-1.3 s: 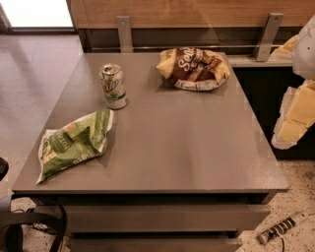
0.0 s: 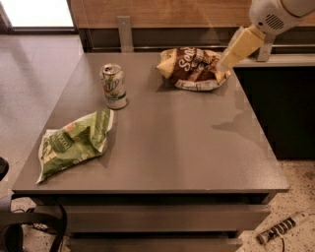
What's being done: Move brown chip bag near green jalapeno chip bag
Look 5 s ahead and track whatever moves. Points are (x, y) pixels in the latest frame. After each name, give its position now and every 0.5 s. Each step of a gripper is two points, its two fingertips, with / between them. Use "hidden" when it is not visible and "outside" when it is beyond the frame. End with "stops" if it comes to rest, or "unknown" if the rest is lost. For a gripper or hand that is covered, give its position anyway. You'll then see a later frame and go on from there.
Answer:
robot gripper: (220, 68)/(225, 53) (208, 69)/(213, 53) (195, 70)/(201, 53) (183, 77)/(190, 57) (177, 87)/(186, 64) (176, 87)/(185, 65) (176, 85)/(183, 70) (177, 82)/(181, 75) stops

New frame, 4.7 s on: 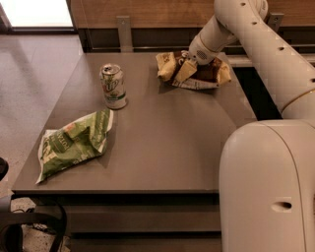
brown chip bag: (193, 71) (194, 70) (196, 68) (200, 66) (205, 64) (210, 62) (218, 60) (214, 79) (205, 100) (193, 111) (184, 118)
robot gripper: (177, 82)/(181, 75) (177, 81)/(181, 74) (179, 78)/(183, 71) (183, 74)/(187, 67) (187, 71)/(191, 64) (191, 69)/(195, 62) (196, 66)/(200, 60) (191, 85)/(195, 78) (182, 105)/(186, 97) (170, 118)/(175, 110) (163, 127)/(167, 118)

